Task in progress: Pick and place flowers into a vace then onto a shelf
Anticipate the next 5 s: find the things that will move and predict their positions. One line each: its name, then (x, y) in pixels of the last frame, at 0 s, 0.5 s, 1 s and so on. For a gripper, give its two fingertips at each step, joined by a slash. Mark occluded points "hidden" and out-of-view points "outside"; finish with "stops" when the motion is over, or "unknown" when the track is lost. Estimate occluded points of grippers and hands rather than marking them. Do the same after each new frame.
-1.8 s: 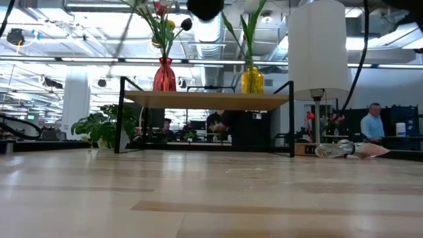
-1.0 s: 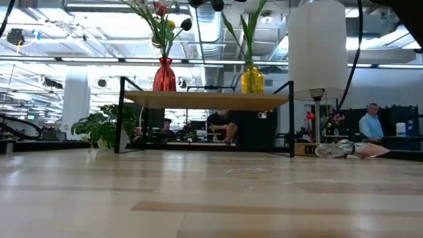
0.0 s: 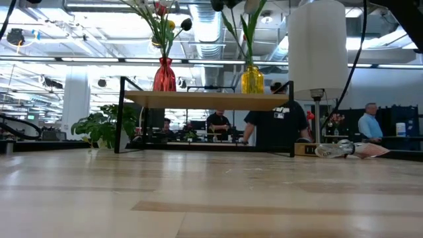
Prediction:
long-stemmed artificial tulip: (233, 15) (239, 20) (240, 23) (233, 16) hidden hidden hidden hidden hidden hidden hidden
robot's right gripper: (230, 8)/(230, 8) (237, 17)/(237, 17) (238, 20)/(238, 20) (231, 10)/(231, 10) outside outside outside outside outside outside outside

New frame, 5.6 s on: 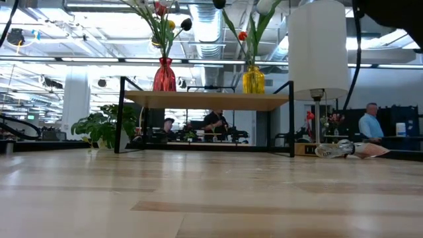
long-stemmed artificial tulip: (159, 5) (161, 5) (179, 9) (190, 12) (201, 14) (212, 17) (204, 12) (195, 8) (186, 3) (192, 3) (199, 4)
robot's right gripper: outside outside (181, 6)/(181, 6) (193, 1)/(194, 1) (207, 10)/(208, 10) (213, 18)/(213, 18) (201, 2)/(201, 2) outside outside outside outside

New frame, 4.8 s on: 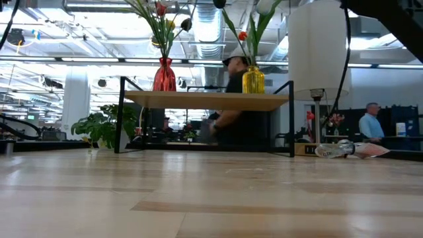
long-stemmed artificial tulip: (196, 3) (204, 5) (211, 15) hidden hidden hidden hidden hidden hidden hidden hidden
robot's right gripper: outside (206, 1)/(206, 1) (212, 15)/(212, 15) (211, 15)/(212, 14) outside outside outside outside outside outside outside

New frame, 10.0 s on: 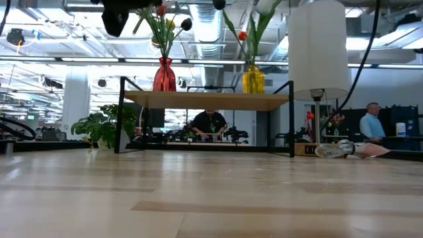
long-stemmed artificial tulip: (150, 5) (154, 5) (156, 5) (155, 4) (156, 5) (161, 5) (181, 10) (201, 14) (223, 17) (249, 19) (245, 17)
robot's left gripper: (161, 2)/(161, 2) outside outside outside outside outside outside outside outside outside outside
robot's right gripper: outside outside outside outside outside outside (187, 9)/(187, 9) (194, 4)/(194, 4) (218, 24)/(218, 24) (244, 25)/(244, 25) (243, 19)/(243, 19)

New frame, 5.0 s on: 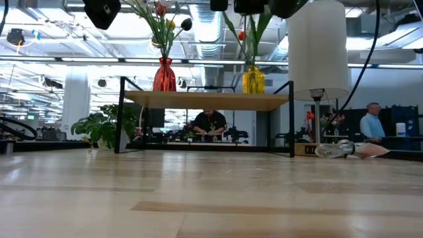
long-stemmed artificial tulip: (245, 17) (246, 20) (245, 26) (245, 29) (243, 30) (241, 30) (238, 30) (237, 28) (243, 28) (246, 28) (249, 28)
robot's right gripper: (243, 19)/(243, 19) (242, 19)/(242, 19) (244, 29)/(244, 29) (244, 36)/(244, 36) (240, 40)/(240, 40) (242, 41)/(242, 41) (238, 41)/(243, 40) (238, 40)/(246, 38) (240, 36)/(250, 35) (243, 35)/(259, 36) (246, 33)/(252, 33)

